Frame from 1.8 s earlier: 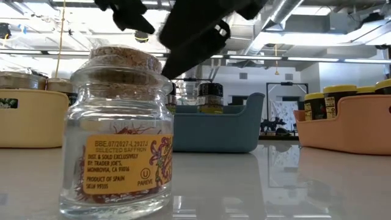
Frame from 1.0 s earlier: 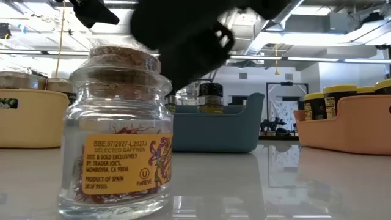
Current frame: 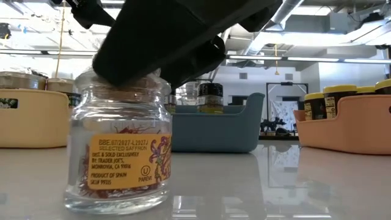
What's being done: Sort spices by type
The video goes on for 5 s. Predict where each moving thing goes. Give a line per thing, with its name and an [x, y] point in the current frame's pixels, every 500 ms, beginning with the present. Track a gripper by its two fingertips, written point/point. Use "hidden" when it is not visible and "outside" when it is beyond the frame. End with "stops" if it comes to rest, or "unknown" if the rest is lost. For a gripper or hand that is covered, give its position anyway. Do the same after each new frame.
glass saffron jar with cork lid: [120, 133] [123, 131] [125, 129] [143, 128] [150, 127] [147, 128] stops
robot's left gripper: [115, 24]/[99, 1] [114, 25]/[98, 3] [112, 29]/[95, 8] [111, 29]/[95, 8] [110, 31]/[94, 10] [110, 31]/[93, 11] [110, 31]/[93, 11] [110, 32]/[94, 11] [110, 32]/[94, 11] [110, 32]/[94, 11] [108, 35]/[92, 14]
robot's right gripper: [119, 73]/[132, 102] [118, 72]/[128, 92] [121, 71]/[132, 92] [153, 82]/[157, 94] [150, 90]/[158, 101] [147, 90]/[158, 102] [143, 80]/[159, 100] [131, 64]/[153, 95] [120, 68]/[149, 102] [140, 87]/[160, 110] [137, 121]/[156, 128]

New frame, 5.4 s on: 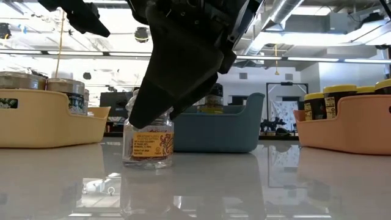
glass saffron jar with cork lid: [148, 128] [130, 68] [141, 1] [221, 23] [210, 72] hidden hidden hidden hidden hidden hidden
robot's left gripper: [108, 35]/[90, 16] [108, 35]/[90, 17] [105, 38]/[89, 20] [106, 42]/[93, 24] [119, 50]/[118, 44] [120, 54]/[122, 48] stops
robot's right gripper: [139, 121]/[153, 126] [136, 114]/[149, 120] outside [213, 21]/[221, 27] [205, 71]/[210, 75] [207, 108]/[212, 109] [207, 115]/[212, 115] [206, 122]/[211, 122] [207, 122]/[213, 123] [211, 123]/[216, 124] [212, 105]/[218, 107]

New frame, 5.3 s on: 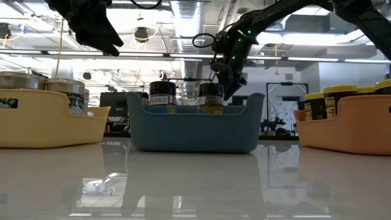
robot's left gripper: [119, 55]/[123, 47] [118, 56]/[124, 46] [115, 60]/[119, 45] [95, 68]/[95, 49] [77, 56]/[65, 35] outside outside outside outside outside outside
robot's right gripper: [218, 97]/[224, 100] [216, 97]/[223, 100] [212, 67]/[220, 72] [243, 45]/[254, 53] [309, 33]/[322, 50] [332, 33]/[338, 47] [314, 41]/[320, 51] [300, 47]/[309, 55] [298, 46]/[307, 54] [298, 46]/[306, 54] [296, 44]/[304, 53]

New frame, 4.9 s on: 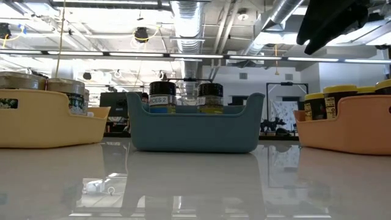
tall dark spice bottle with yellow lettering: hidden hidden hidden hidden hidden [92, 29] [127, 24] [158, 22] [173, 34] stops
robot's left gripper: outside outside outside outside outside [85, 24]/[68, 8] [118, 34]/[107, 23] [152, 18]/[154, 6] [161, 35]/[164, 25] [160, 34]/[164, 22] [159, 29]/[162, 16]
robot's right gripper: [296, 44]/[305, 53] [295, 44]/[304, 53] [295, 43]/[304, 53] [295, 42]/[304, 52] [287, 36]/[297, 49] [280, 35]/[291, 49] [264, 36]/[276, 49] [251, 56]/[261, 61] [245, 56]/[251, 67] [210, 23]/[215, 35] [174, 25]/[182, 34]

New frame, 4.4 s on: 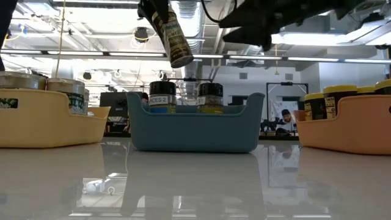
tall dark spice bottle with yellow lettering: [172, 35] [171, 33] [173, 29] [175, 29] [170, 31] [167, 31] [164, 29] [170, 32] [181, 28] [191, 24] [204, 19]
robot's left gripper: [160, 35]/[164, 24] [159, 30]/[162, 18] [161, 25]/[162, 11] [166, 25]/[166, 13] [168, 25]/[170, 12] [170, 24]/[173, 10] [172, 25]/[173, 13] [174, 26]/[175, 17] [177, 28]/[180, 20] [194, 19]/[198, 8] [203, 12]/outside
robot's right gripper: [219, 26]/[223, 39] [177, 21]/[184, 30] [169, 19]/[177, 30] [169, 18]/[177, 31] [171, 21]/[176, 29] [170, 20]/[176, 31] [168, 17]/[174, 26] [179, 20]/[183, 27] [261, 42]/[262, 49] [288, 40]/[291, 51] [257, 14]/[265, 43]

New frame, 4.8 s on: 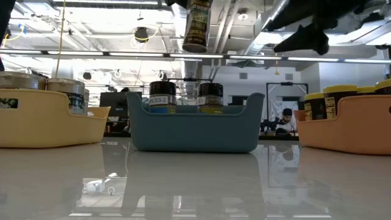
tall dark spice bottle with yellow lettering: [198, 22] [214, 15] [225, 11] [225, 11] [226, 11] stops
robot's left gripper: [199, 15]/[203, 2] [214, 1]/outside outside outside outside outside outside outside stops
robot's right gripper: [267, 29]/[274, 50] outside/[257, 28] outside/[238, 19] [216, 1]/[221, 19] [216, 3]/[220, 17] [216, 3]/[220, 17] [216, 4]/[221, 17] outside/[222, 13] stops

